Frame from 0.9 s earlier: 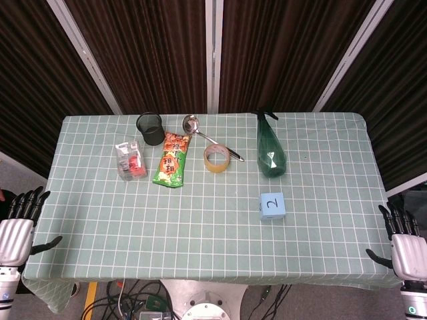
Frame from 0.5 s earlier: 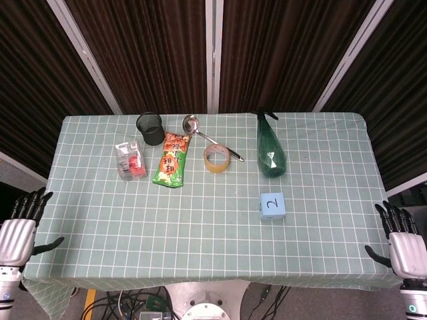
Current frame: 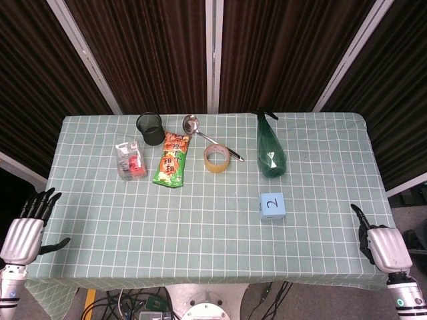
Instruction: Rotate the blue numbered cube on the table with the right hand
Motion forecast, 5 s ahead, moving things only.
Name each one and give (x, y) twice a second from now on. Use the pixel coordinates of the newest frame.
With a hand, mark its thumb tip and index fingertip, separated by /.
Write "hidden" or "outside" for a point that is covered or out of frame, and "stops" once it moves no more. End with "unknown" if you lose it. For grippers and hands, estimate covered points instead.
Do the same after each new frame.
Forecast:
blue numbered cube: (272, 206) (272, 206) (272, 206) (272, 206) (268, 204) (258, 205) (252, 199) (250, 198) (250, 199) (251, 200) (254, 202)
left robot hand: (69, 239)/(61, 193) (73, 239)/(66, 193) (73, 241)/(67, 196) (74, 243)/(68, 198) (71, 244)/(65, 198) (68, 243)/(60, 198) (65, 243)/(57, 198) (63, 243)/(54, 198) (60, 243)/(51, 197) stops
right robot hand: (362, 230)/(352, 205) (347, 229)/(334, 208) (321, 221)/(307, 202) (302, 213)/(287, 197) (290, 208)/(276, 192) (273, 205)/(256, 191) (261, 203)/(244, 191) (255, 201)/(238, 189) (250, 198)/(234, 187) (250, 201)/(234, 193) (255, 205)/(239, 201)

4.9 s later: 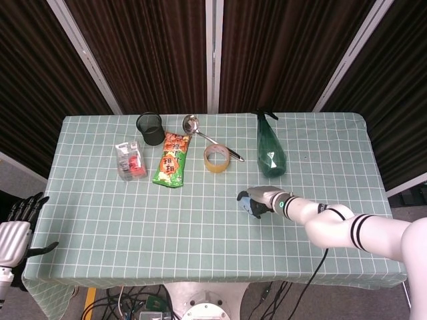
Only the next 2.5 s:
blue numbered cube: (252, 201) (261, 204) (268, 206) stops
left robot hand: (58, 243)/(49, 197) (59, 243)/(49, 197) (60, 243)/(51, 197) (61, 241)/(52, 196) (67, 241)/(57, 194) (65, 239)/(53, 193)
right robot hand: (253, 204)/(238, 199) (262, 210)/(246, 206) (269, 215)/(253, 210) (272, 211)/(254, 197) (336, 197)/(320, 175) (348, 249)/(353, 205)

